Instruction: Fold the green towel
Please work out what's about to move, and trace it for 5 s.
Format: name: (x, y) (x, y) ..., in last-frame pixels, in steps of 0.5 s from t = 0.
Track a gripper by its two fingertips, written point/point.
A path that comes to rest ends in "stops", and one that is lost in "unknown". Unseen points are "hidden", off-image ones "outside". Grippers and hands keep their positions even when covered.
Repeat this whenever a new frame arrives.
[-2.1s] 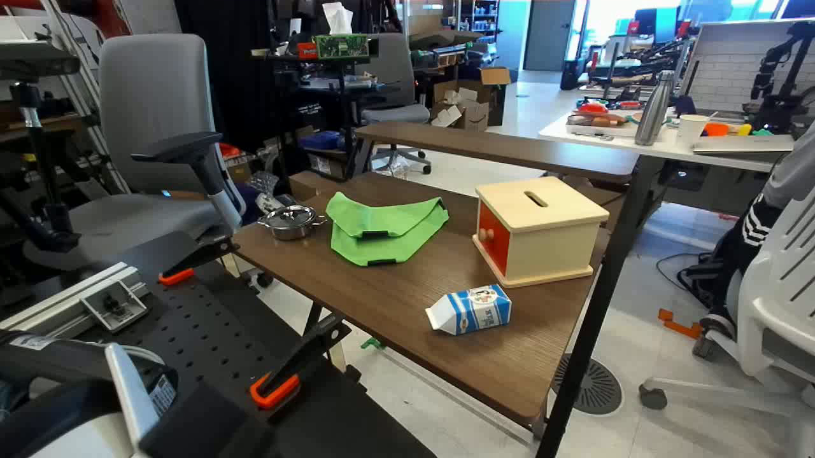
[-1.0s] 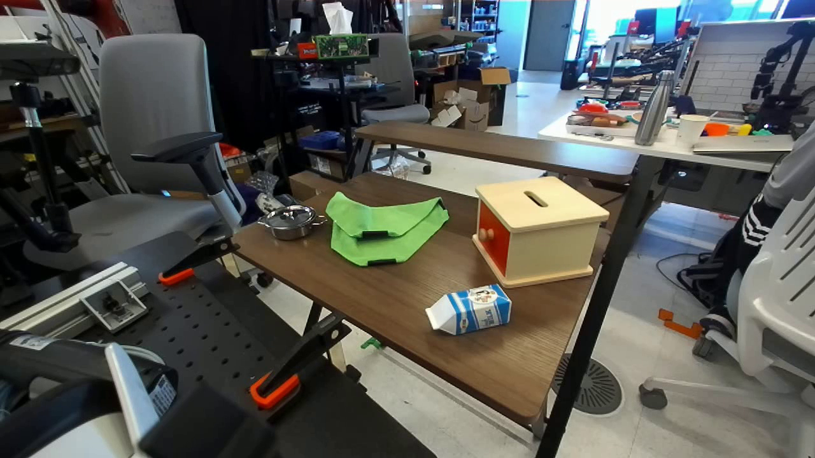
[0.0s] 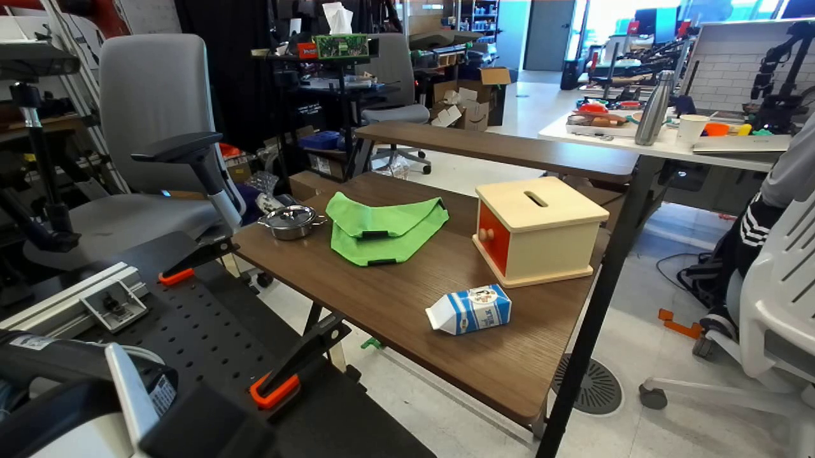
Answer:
gripper: outside outside outside outside outside outside outside (300, 80)/(276, 79) (337, 160)/(315, 146) (356, 227)/(339, 206) (366, 253)/(352, 230)

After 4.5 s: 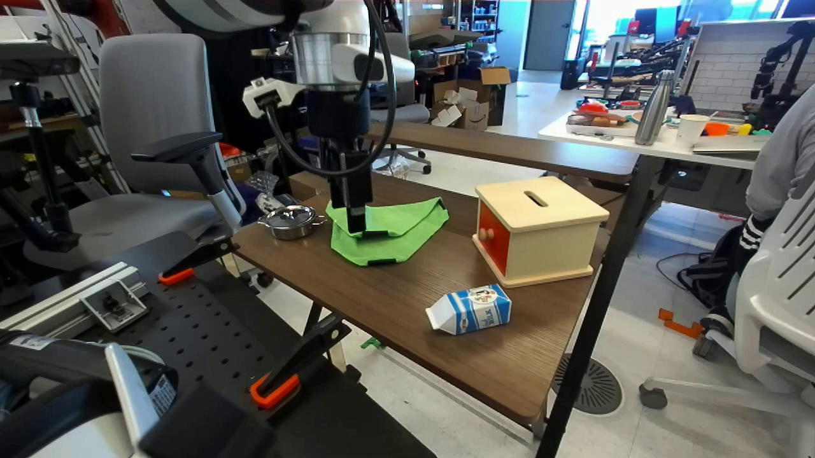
green towel: (383, 228) (383, 228) (383, 228) (383, 228) (383, 228) (386, 230) (388, 228) (390, 226) (392, 223) (394, 219) (395, 215)
gripper: (357, 230)/(340, 208) (367, 255)/(353, 231) (374, 267)/(365, 241) (379, 276)/(372, 249) (382, 274)/(378, 259) (387, 265)/(387, 264) (400, 259)/(399, 257) (403, 230)/(402, 229) (396, 205)/(396, 204) (402, 187)/(401, 186) (402, 198)/(401, 198)

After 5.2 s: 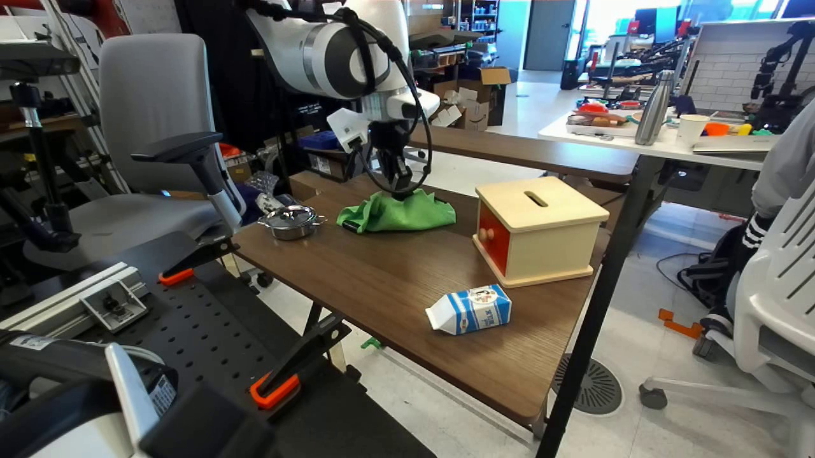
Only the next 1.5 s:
gripper: (399, 201)/(398, 201) (397, 213)/(393, 209) (405, 211)/(393, 196) (405, 173)/(388, 155)

